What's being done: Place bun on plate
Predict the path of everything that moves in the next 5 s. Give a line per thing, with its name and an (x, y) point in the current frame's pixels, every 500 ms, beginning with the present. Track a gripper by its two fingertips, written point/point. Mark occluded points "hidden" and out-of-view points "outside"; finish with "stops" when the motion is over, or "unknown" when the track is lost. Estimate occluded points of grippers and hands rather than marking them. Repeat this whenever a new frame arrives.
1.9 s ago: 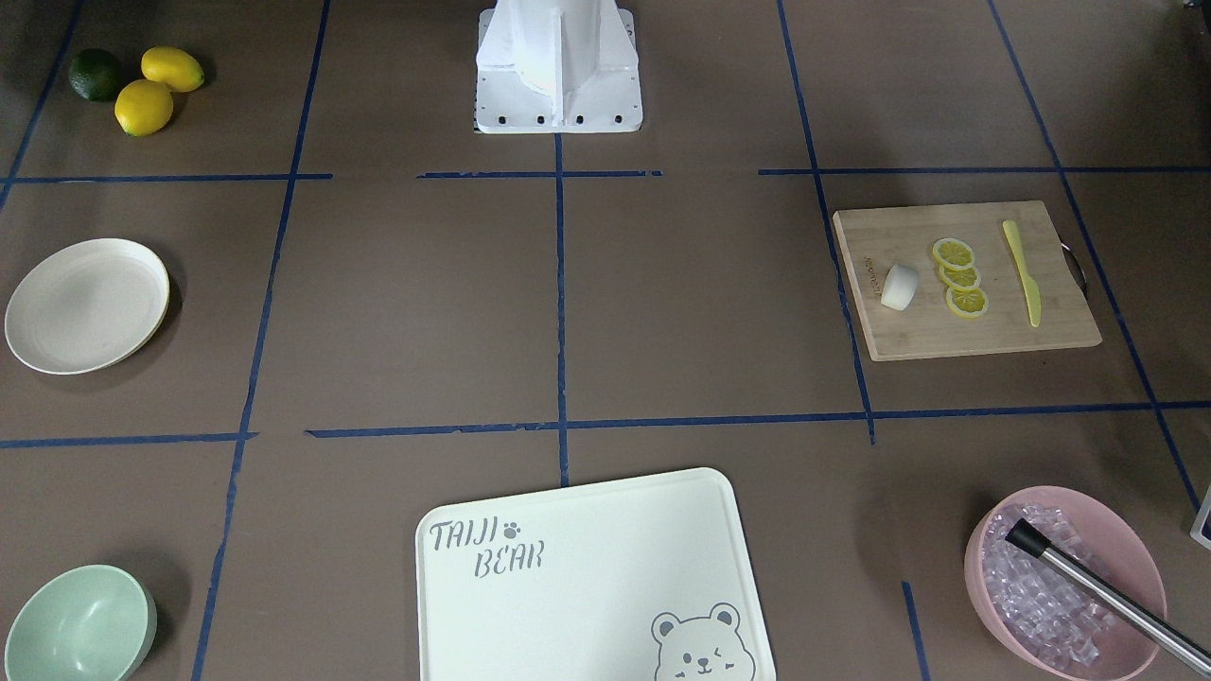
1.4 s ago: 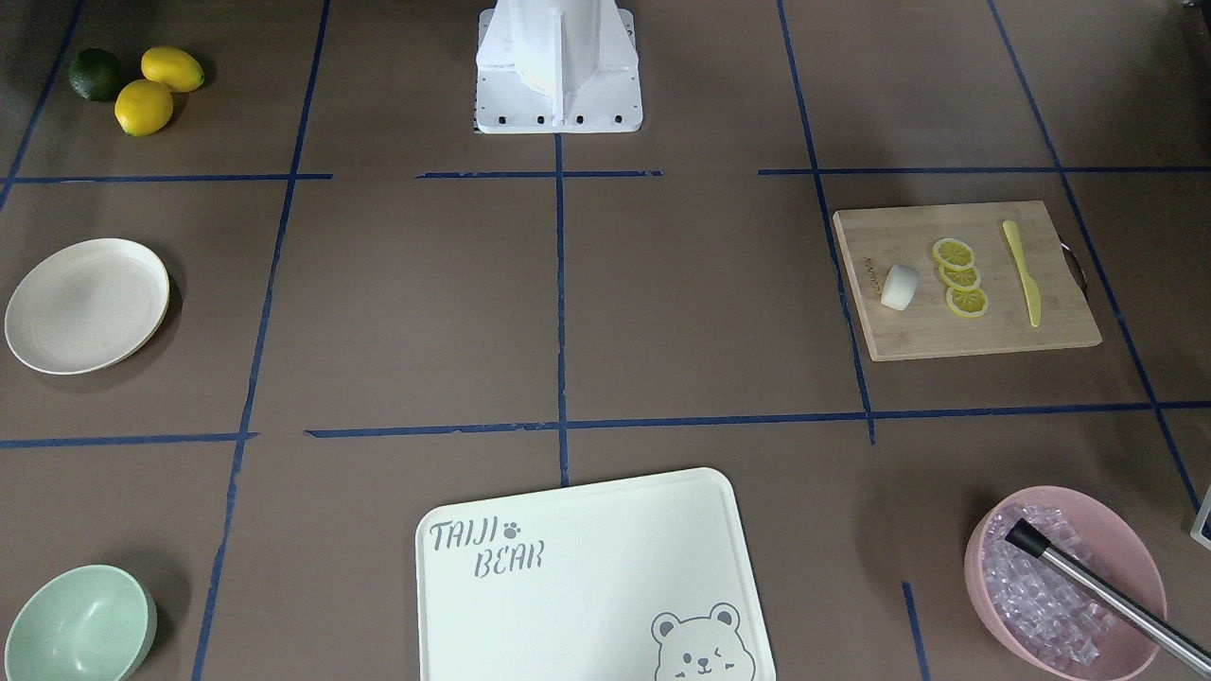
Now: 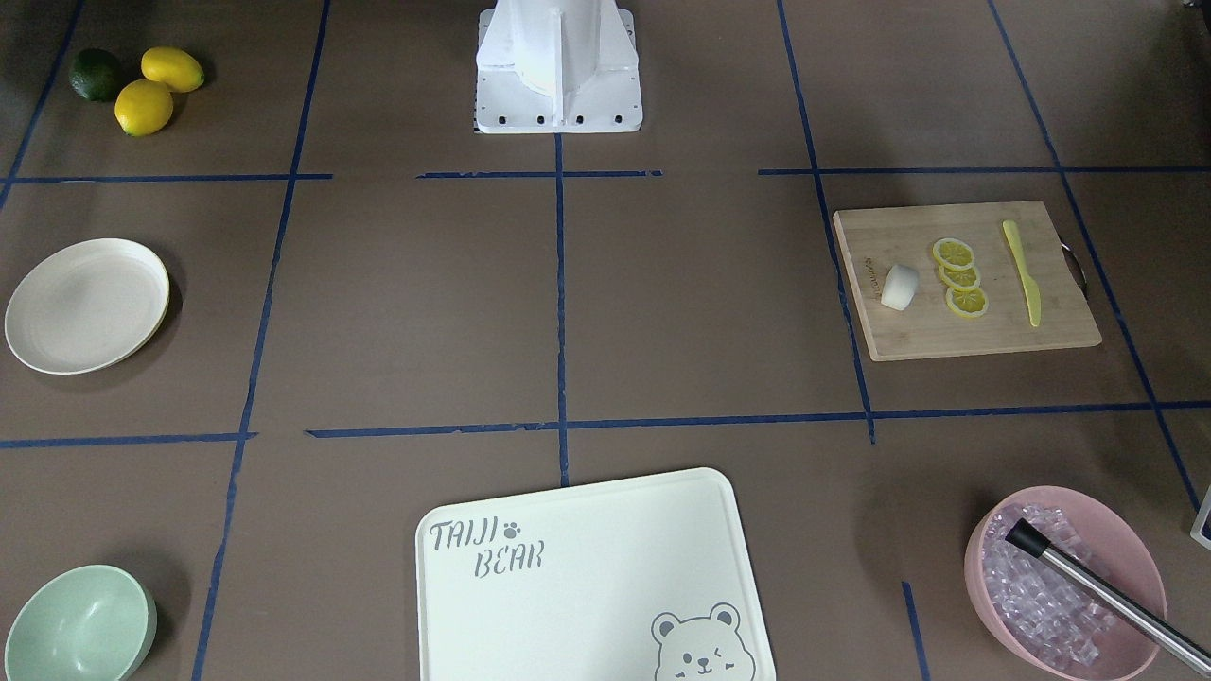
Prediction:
white round plate: (87, 306) (87, 306) (87, 306) (87, 306) (87, 306) (96, 306) (106, 305) (152, 304) (281, 302) (436, 299) (553, 298)
robot's left gripper: outside/(1170, 161) outside/(1167, 159) outside/(1166, 158) outside/(1166, 157) outside/(1167, 157) outside/(1167, 157) outside/(1167, 157) outside/(1162, 142) outside/(1158, 134) stops
robot's right gripper: outside outside outside (10, 288)/outside (33, 302)/outside (43, 305)/outside (34, 308)/(19, 310) (58, 297)/(55, 298) (223, 294)/(220, 295) (436, 275)/(434, 275) (488, 280)/(486, 280)

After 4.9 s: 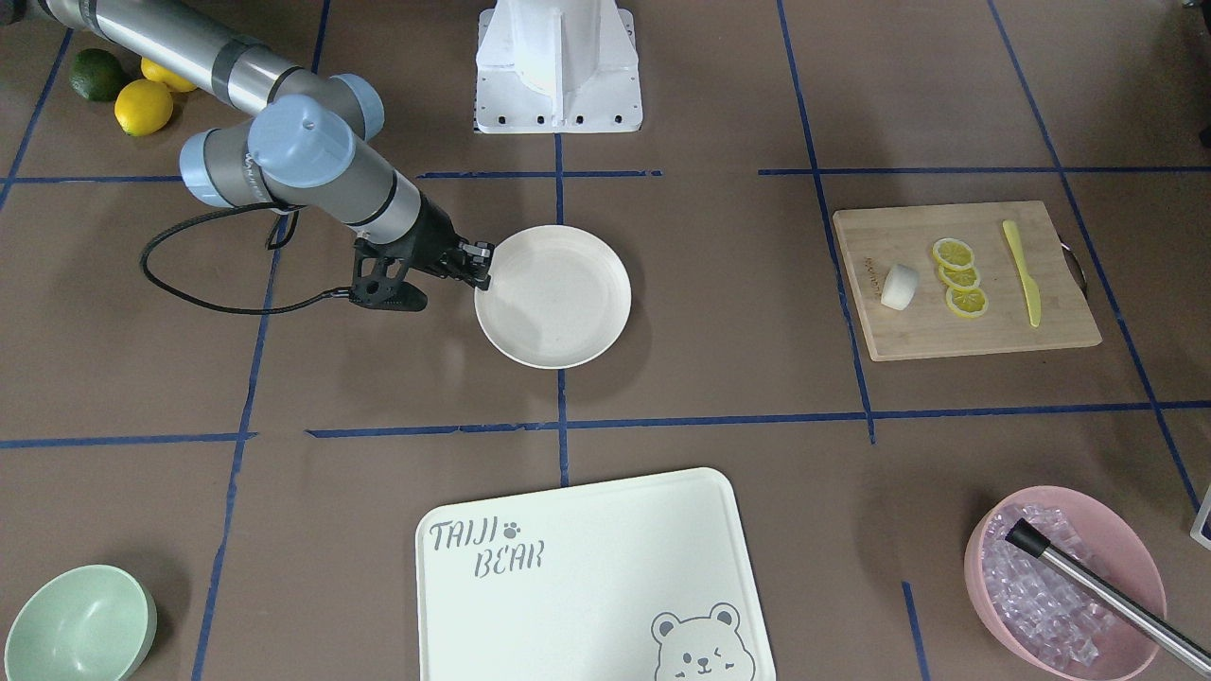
robot's left gripper: outside/(1155, 135) outside/(1153, 134) outside/(1150, 135) outside/(1149, 140) (1206, 174)/(1141, 163) (1105, 218)/(1041, 194) (1001, 259)/(940, 229) (942, 269)/(883, 242) (917, 275)/(859, 251) (908, 287)/(852, 264) (894, 285)/(844, 263)
robot's right gripper: (486, 279)/(483, 279) (489, 280)/(486, 280) (488, 280)/(479, 280) (501, 282)/(454, 280) (392, 289)/(335, 279) (178, 281)/(118, 277) (104, 266)/(41, 265) stops

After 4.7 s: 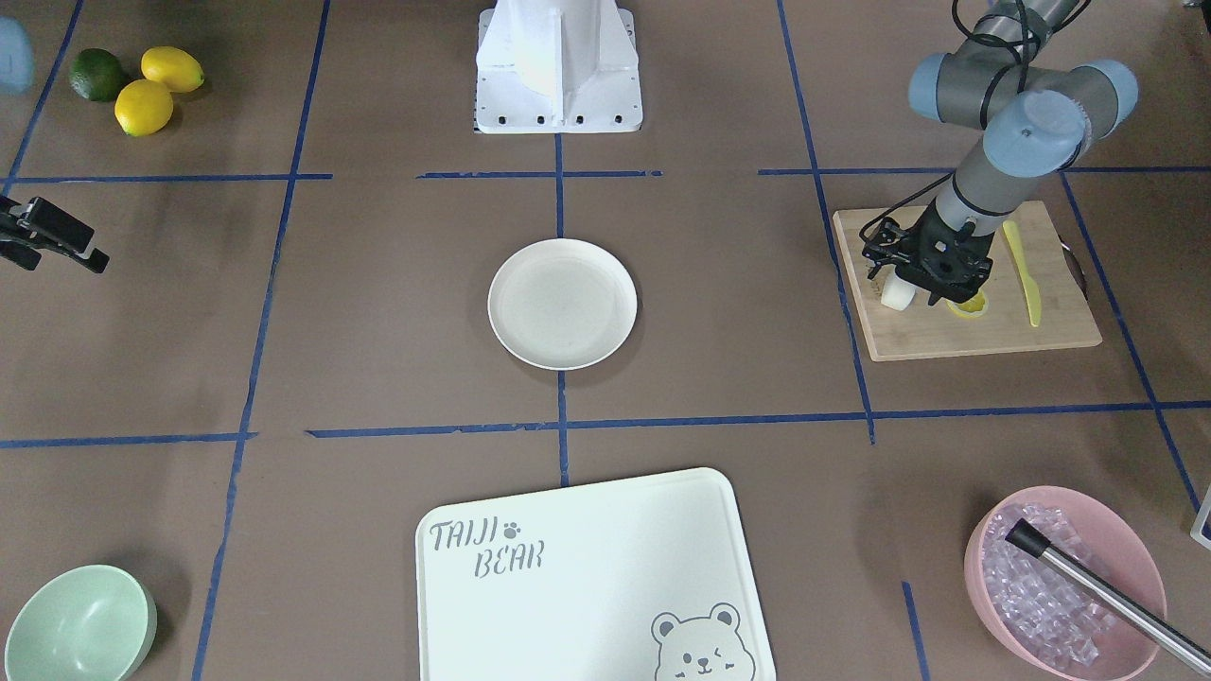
small white bun: (899, 288) (893, 287) (888, 286) (846, 278) (732, 264) (562, 252) (559, 269) (559, 287) (558, 301) stops
robot's left gripper: (901, 287)/(847, 265) (890, 284)/(844, 264) (873, 279)/(851, 270) (828, 266)/(818, 262) (647, 237)/(637, 234) (548, 250)/(536, 247) (546, 279)/(534, 277) (551, 291)/(536, 290) (559, 293)/(531, 290) (573, 290)/(518, 284) (597, 263)/(532, 257)

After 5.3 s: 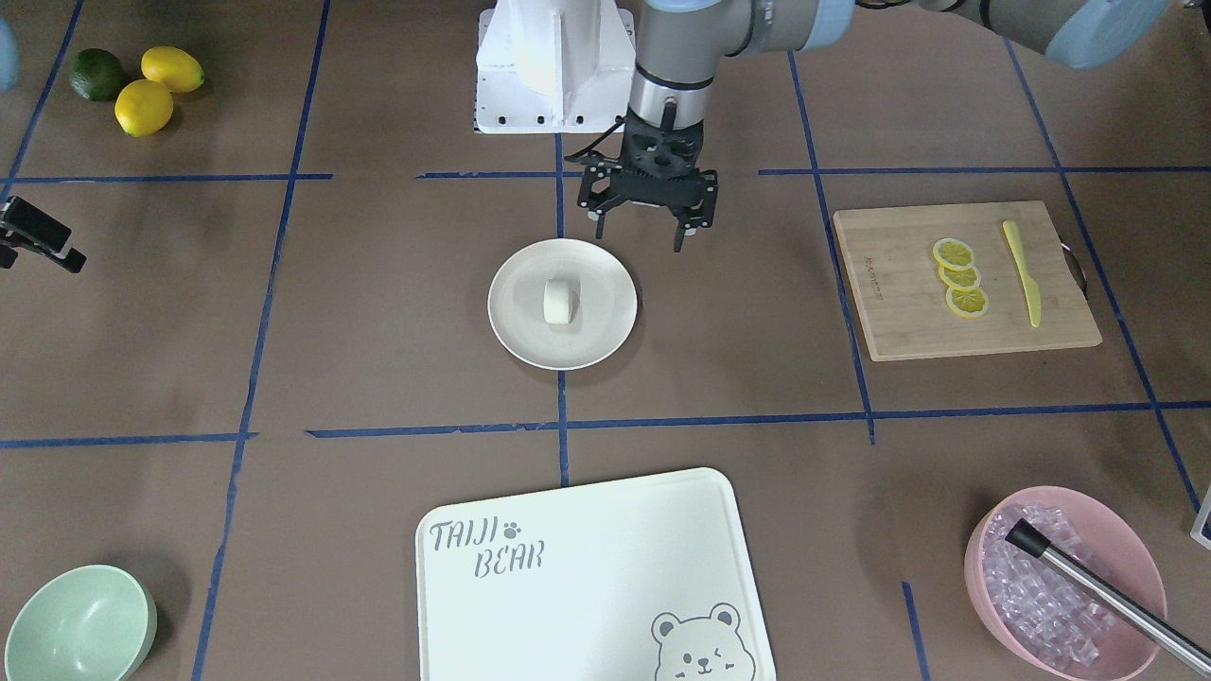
robot's left gripper: (657, 243)/(589, 232) (848, 228)/(776, 212) (1084, 240)/(1009, 215) outside/(1185, 209) outside/(1196, 219) outside/(1198, 219) outside/(1199, 217) outside/(1208, 219) outside stops
robot's right gripper: (79, 266)/(14, 263) (6, 255)/outside outside outside outside outside outside outside outside outside outside

